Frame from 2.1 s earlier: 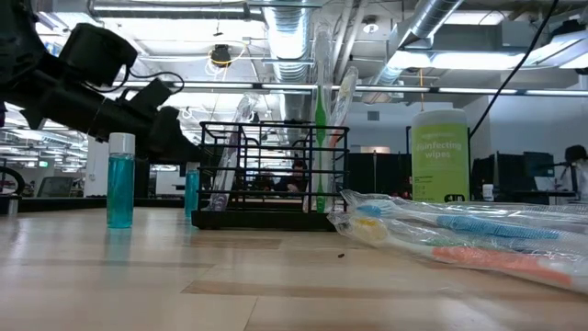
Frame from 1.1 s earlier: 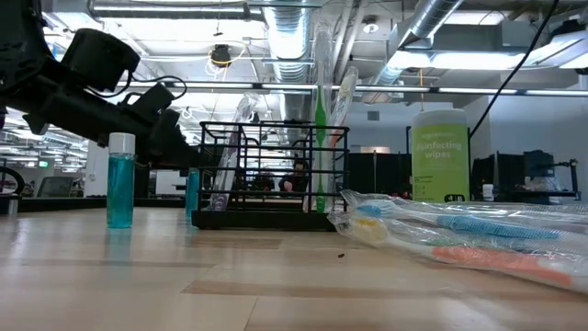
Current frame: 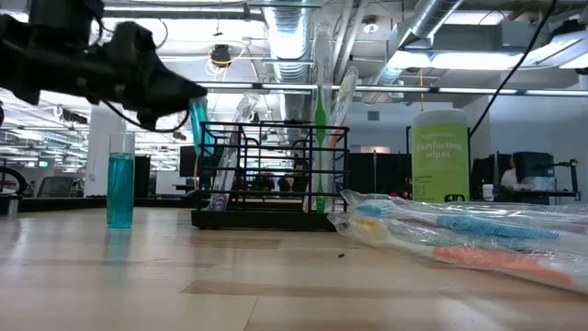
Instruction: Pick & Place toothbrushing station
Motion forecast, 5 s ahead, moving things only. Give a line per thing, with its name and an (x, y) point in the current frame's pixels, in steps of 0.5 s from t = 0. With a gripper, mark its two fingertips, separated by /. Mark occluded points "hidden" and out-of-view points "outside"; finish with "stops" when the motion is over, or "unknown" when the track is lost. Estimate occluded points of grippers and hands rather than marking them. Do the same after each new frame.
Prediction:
blue mouthwash bottle with white cap: (199, 122) (200, 77) (232, 85) (258, 93) (263, 102) (256, 131) (263, 148) (258, 162) (254, 172) stops
robot's left gripper: (208, 101)/(208, 95) (211, 57)/(208, 48) (241, 51)/(239, 41) (272, 73)/(272, 65) (276, 76)/(276, 69) (270, 103)/(271, 97) (275, 121)/(276, 116) (275, 123)/(275, 117) (275, 113)/(276, 107) (247, 64)/(243, 54) (182, 81)/(169, 70)

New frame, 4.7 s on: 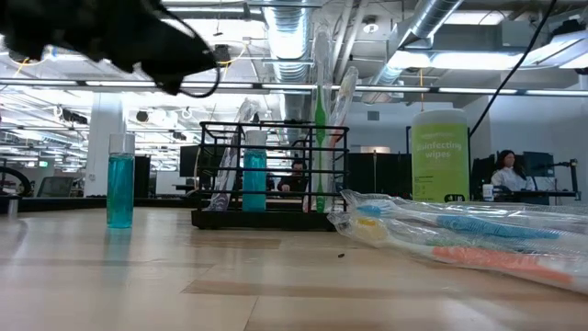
blue mouthwash bottle with white cap: (120, 180) (120, 180) (120, 180) (120, 180) (120, 180) (120, 180) (120, 180) (121, 180) (133, 155) (152, 115) (184, 81)
robot's left gripper: (217, 64)/(208, 53) (178, 98)/(166, 90) (177, 121)/(167, 116) (179, 123)/(164, 114) (162, 145)/(141, 135) (157, 147)/(137, 136) (153, 159)/(133, 149) (149, 156)/(138, 151) (150, 146)/(141, 141) (173, 88)/(165, 78) (204, 45)/(197, 32)

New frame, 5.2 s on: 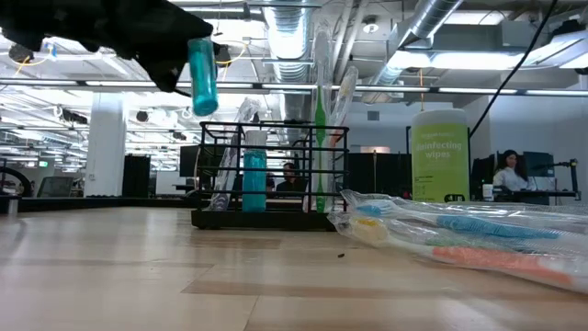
blue mouthwash bottle with white cap: (202, 68) (267, 81) (282, 104) (284, 121) (284, 124) (283, 125) (281, 141) (277, 172) stops
robot's left gripper: (219, 50)/(215, 39) (280, 62)/(278, 53) (292, 84)/(291, 77) (295, 99)/(295, 93) (296, 104)/(296, 98) (296, 103)/(296, 96) (296, 103)/(296, 95) (296, 99)/(295, 90) (292, 51)/(290, 38) (287, 29)/(284, 15) (287, 30)/(284, 16)
robot's right gripper: outside outside outside outside outside outside outside outside outside (338, 44)/(341, 44) (352, 97)/(355, 97)

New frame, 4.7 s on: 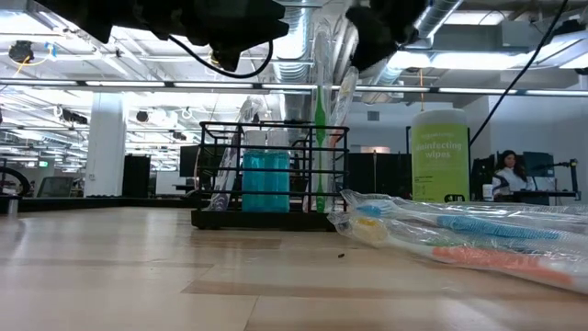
blue toothbrush in clear wrapper: hidden hidden hidden hidden hidden hidden hidden hidden hidden (367, 182) (354, 120)
robot's right gripper: (350, 71)/(353, 71) (356, 107)/(359, 107) (361, 153)/(364, 153) (377, 182)/(380, 183) (372, 196)/(375, 197) (378, 201)/(381, 201) (377, 216)/(386, 214) (379, 216)/(384, 215) (381, 215)/(382, 214) (377, 184)/(377, 184) (365, 127)/(365, 127)

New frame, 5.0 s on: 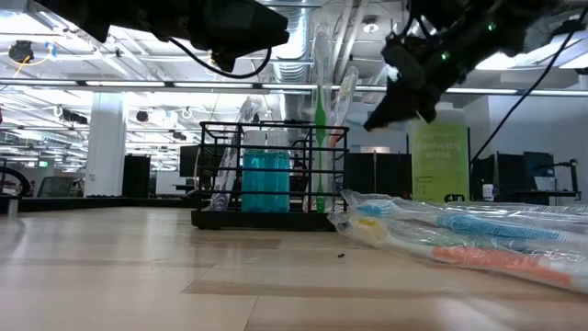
blue toothbrush in clear wrapper: (354, 120) (342, 86) (331, 52) (315, 46) (303, 42) (301, 40) (299, 40) (277, 44) (243, 29) (221, 16) (225, 24)
robot's left gripper: (288, 37)/(286, 27) (293, 39)/(295, 35) (296, 28)/(299, 29) (285, 51)/(287, 57) (302, 67)/(304, 78) (314, 59)/(315, 65) (313, 63)/(313, 63) (298, 79)/(298, 79) (278, 31)/(278, 31) (260, 10)/(260, 10) (270, 15)/(270, 15)
robot's right gripper: (365, 127)/(365, 127) (372, 97)/(372, 97) (346, 58)/(346, 58) (322, 54)/(322, 54) (320, 44)/(320, 44) (321, 44)/(321, 44) (321, 43)/(321, 46) (327, 24)/(327, 32) outside outside outside

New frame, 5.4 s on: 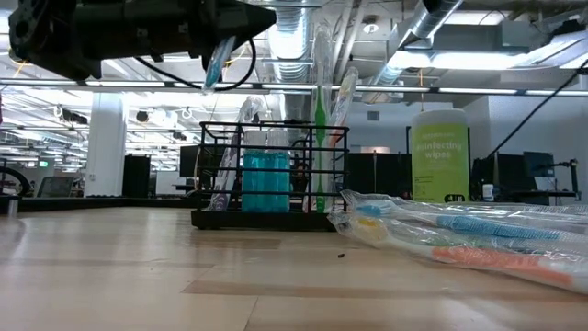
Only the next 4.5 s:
blue toothbrush in clear wrapper: (231, 28) (236, 40) (242, 49) (245, 54) (245, 72) (253, 94) (252, 97) (243, 99) (228, 97) (228, 111)
robot's left gripper: (275, 17)/(275, 17) (282, 40)/(282, 40) (284, 36)/(284, 36) (286, 46)/(286, 46) (282, 61)/(282, 61) (299, 88)/(299, 88) (297, 91)/(298, 90) (291, 80)/(292, 73) (257, 54)/(257, 46) (243, 93)/(244, 86)

